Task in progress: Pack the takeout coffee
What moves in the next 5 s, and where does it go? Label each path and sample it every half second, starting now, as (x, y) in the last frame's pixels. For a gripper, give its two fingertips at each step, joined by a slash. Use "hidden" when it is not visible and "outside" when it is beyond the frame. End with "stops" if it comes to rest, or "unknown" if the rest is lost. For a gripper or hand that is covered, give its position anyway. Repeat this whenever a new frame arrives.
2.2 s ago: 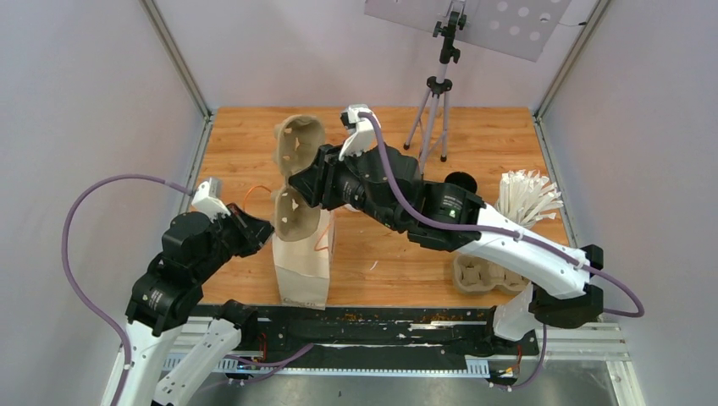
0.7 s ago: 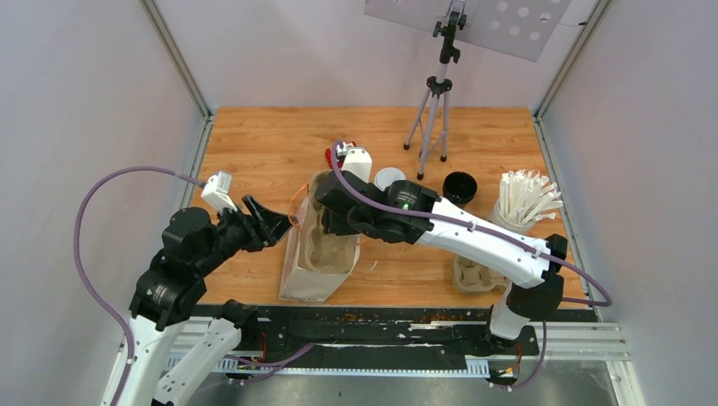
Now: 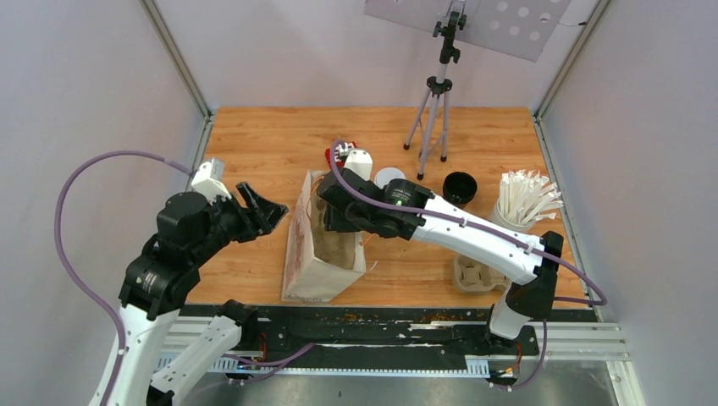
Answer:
paper bag with orange handles: (322, 241) (324, 242) (327, 242) (332, 242) (337, 241) (338, 245) (338, 250) (342, 251) (348, 253) stops
brown pulp cup carrier: (332, 232) (332, 234) (336, 236) (343, 236) (350, 237) (348, 242) (345, 248) hidden (353, 251) stops
robot's left gripper: (267, 212)/(286, 206) (271, 184)/(292, 176) (289, 176)/(306, 171) (304, 178)/(307, 177) (307, 174)/(310, 172) (288, 202)/(295, 200) (282, 216)/(291, 213) (278, 215)/(290, 212) (262, 173)/(282, 173) (303, 160)/(320, 171) (339, 164)/(346, 176)
robot's right gripper: (328, 218)/(339, 218) (323, 219)/(334, 218) (326, 220)/(338, 219) (334, 220)/(346, 218) (346, 207)/(356, 204) (337, 228)/(348, 225) (329, 243)/(345, 238) (321, 231)/(341, 225) (323, 214)/(342, 207) (320, 213)/(337, 205) (349, 197)/(366, 185)

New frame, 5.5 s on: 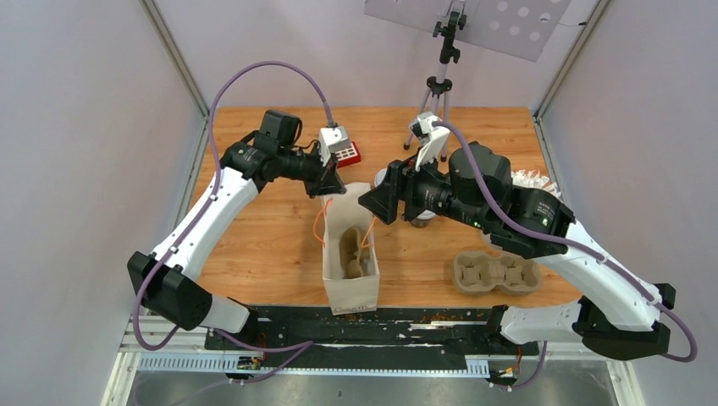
paper bag with orange handles: (350, 251) (333, 235) (315, 234) (307, 236) (311, 234) (319, 230) (322, 221) stops
brown pulp cup carrier: (353, 252) (338, 245) (320, 243) (312, 244) (316, 242) (324, 240) (329, 231) hidden hidden hidden hidden
robot's left gripper: (345, 191)/(345, 191) (312, 181)/(312, 181) (273, 189)/(273, 189) (259, 197)/(278, 194) (262, 217)/(269, 218) (276, 206)/(276, 206) (277, 196)/(277, 196) (263, 203)/(278, 202) (263, 204)/(280, 202) (264, 208)/(280, 207) (261, 210)/(277, 209)
robot's right gripper: (361, 198)/(380, 187) (371, 201)/(392, 190) (372, 201)/(396, 194) (374, 195)/(400, 187) (369, 192)/(396, 186) (363, 193)/(388, 186) (371, 180)/(397, 172) (372, 182)/(398, 174) (421, 175)/(451, 173) (417, 190)/(444, 183) (411, 196)/(436, 186)

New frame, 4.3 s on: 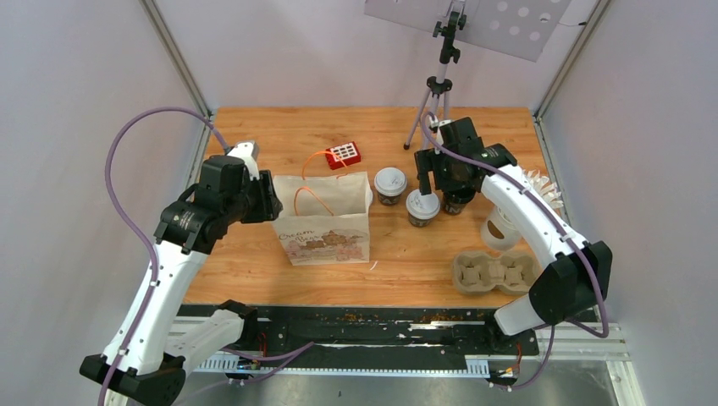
robot's right gripper: (422, 189)/(451, 183) (411, 196)/(436, 187) (408, 196)/(433, 186) (407, 198)/(433, 186) (409, 202)/(434, 190) stops

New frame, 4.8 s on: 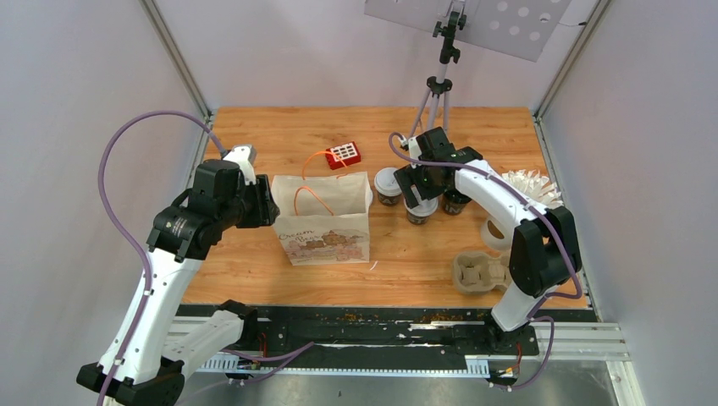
paper bag with orange handles: (322, 220) (322, 220) (322, 220) (322, 220) (322, 220) (322, 220) (322, 220) (335, 236) (349, 242) (355, 229) (358, 233)
dark coffee cup with white lid: (421, 205) (421, 205) (424, 210) (406, 193) (387, 177) (365, 187) (343, 198) (339, 223) (350, 231) hidden hidden
robot's left gripper: (260, 211)/(278, 210) (260, 211)/(278, 210) (257, 207)/(276, 205) (258, 200)/(276, 199) (279, 187)/(279, 187) (262, 183)/(275, 183) (264, 193)/(279, 193) (306, 204)/(306, 204) (313, 207)/(313, 207) (324, 194)/(324, 194) (313, 216)/(325, 220)
robot's right gripper: (408, 204)/(433, 192) (409, 204)/(433, 192) (413, 208)/(437, 196) (418, 196)/(443, 185) (393, 178)/(419, 161) (353, 185)/(376, 165) (339, 199)/(357, 173) (341, 238)/(352, 205) (347, 236)/(357, 203) (361, 223)/(370, 190) (367, 243)/(372, 211)

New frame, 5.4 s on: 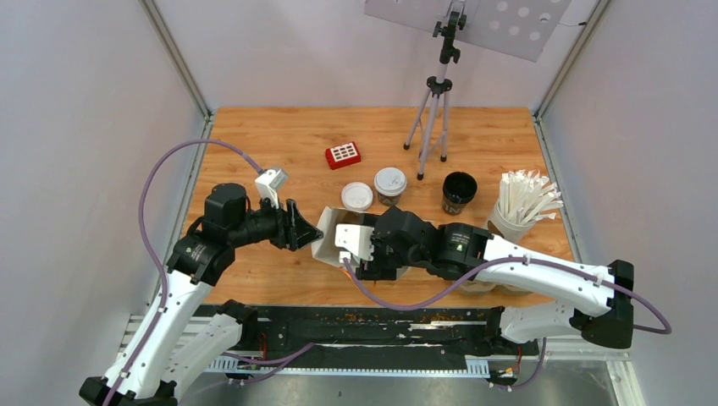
robot's left gripper: (308, 227)/(322, 233) (309, 231)/(321, 239) (301, 233)/(313, 241) (308, 249)/(318, 256) (314, 250)/(315, 251) (316, 248)/(316, 248) (316, 251)/(316, 251) stops
robot's right gripper: (370, 263)/(373, 231) (365, 263)/(369, 231) (357, 272)/(362, 240) (357, 274)/(362, 243) (358, 261)/(363, 232) (359, 254)/(366, 226) (360, 252)/(367, 224) stops

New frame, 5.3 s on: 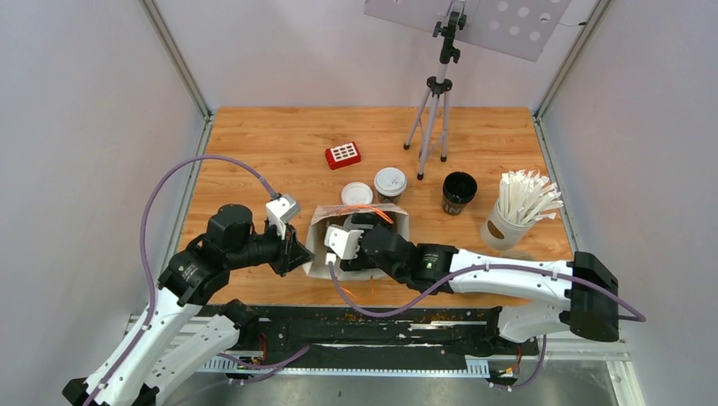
dark coffee cup with white lid: (362, 228) (362, 229) (360, 236) (357, 243) hidden hidden hidden hidden hidden hidden hidden
robot's right gripper: (359, 243)/(367, 216) (358, 247)/(367, 220) (356, 255)/(359, 226) (356, 262)/(358, 233) (350, 261)/(350, 233) (346, 257)/(345, 230) (343, 255)/(342, 228) (344, 252)/(343, 225) (346, 250)/(346, 224) stops

